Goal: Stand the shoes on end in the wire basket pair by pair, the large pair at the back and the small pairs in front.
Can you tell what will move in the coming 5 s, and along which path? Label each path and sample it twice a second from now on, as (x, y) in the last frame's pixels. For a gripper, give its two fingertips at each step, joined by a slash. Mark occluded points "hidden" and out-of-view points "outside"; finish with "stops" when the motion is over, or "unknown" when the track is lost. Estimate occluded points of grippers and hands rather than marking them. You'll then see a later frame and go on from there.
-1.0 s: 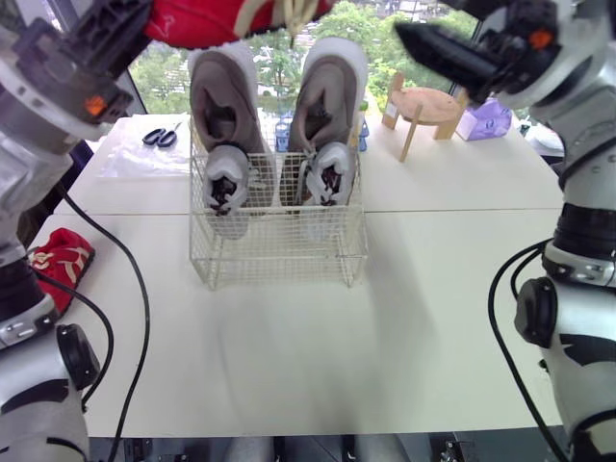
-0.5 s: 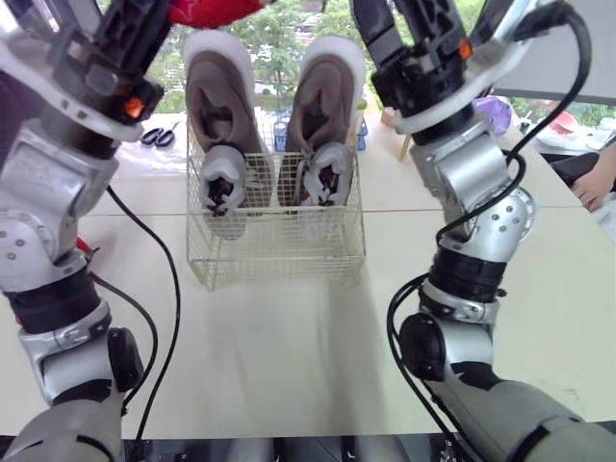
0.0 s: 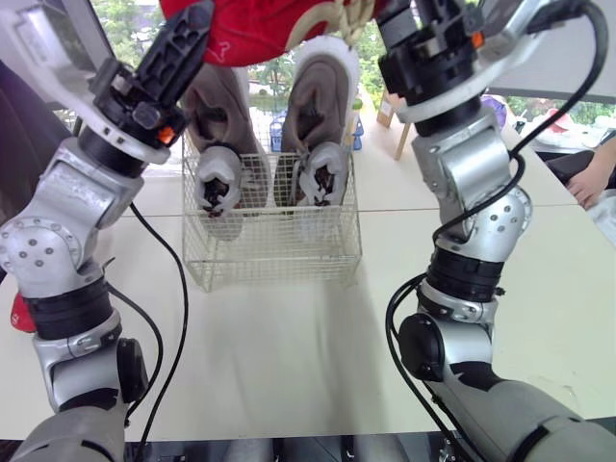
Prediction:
red sneaker with cream laces: (274, 19) (311, 72) (348, 124) (358, 184) (338, 227) (335, 227) (335, 227) (337, 227) (339, 228) (341, 228) (345, 227)
red sneaker with cream laces: (53, 278) (53, 278) (53, 278) (53, 278) (53, 278) (53, 278) (53, 278) (61, 259) (71, 236) (94, 211) (168, 185)
left gripper: (191, 8)/(209, 2) (209, 107)/(234, 109) (228, 207)/(258, 215) (237, 264)/(271, 276) (232, 261)/(265, 272) (181, 253)/(214, 258) (66, 233)/(97, 226) (53, 211)/(82, 203) (65, 189)/(91, 183) (87, 166)/(110, 161) (148, 140)/(171, 130)
right gripper: (366, 0)/(393, 0) (372, 48)/(394, 38) (379, 95)/(396, 76) (363, 161)/(368, 136) (338, 216)/(330, 181) (347, 217)/(335, 162) (349, 219)/(332, 160) (349, 211)/(335, 153) (349, 201)/(340, 144) (349, 189)/(343, 135) (344, 172)/(342, 123)

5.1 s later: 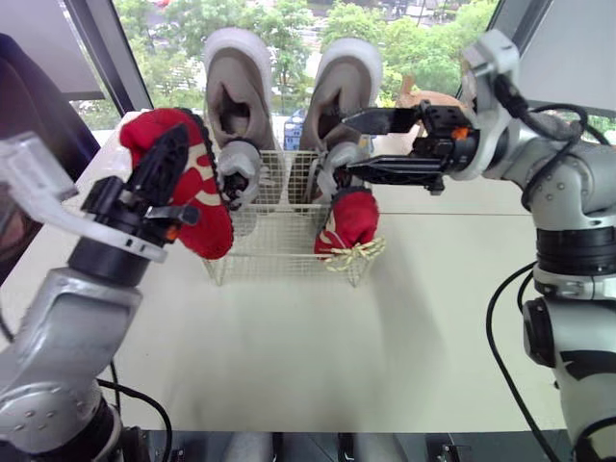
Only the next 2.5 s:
red sneaker with cream laces: (183, 180) (214, 179) (240, 180) (252, 190) (243, 215) (225, 225)
left gripper: (160, 135)/(183, 124) (203, 141)/(227, 130) (236, 151)/(263, 138) (253, 174)/(280, 160) (243, 216)/(268, 203) (218, 249)/(250, 251)
right gripper: (344, 168)/(342, 120) (352, 163)/(350, 116) (354, 155)/(353, 109) (356, 152)/(354, 106) (356, 154)/(354, 109) (368, 163)/(369, 125)

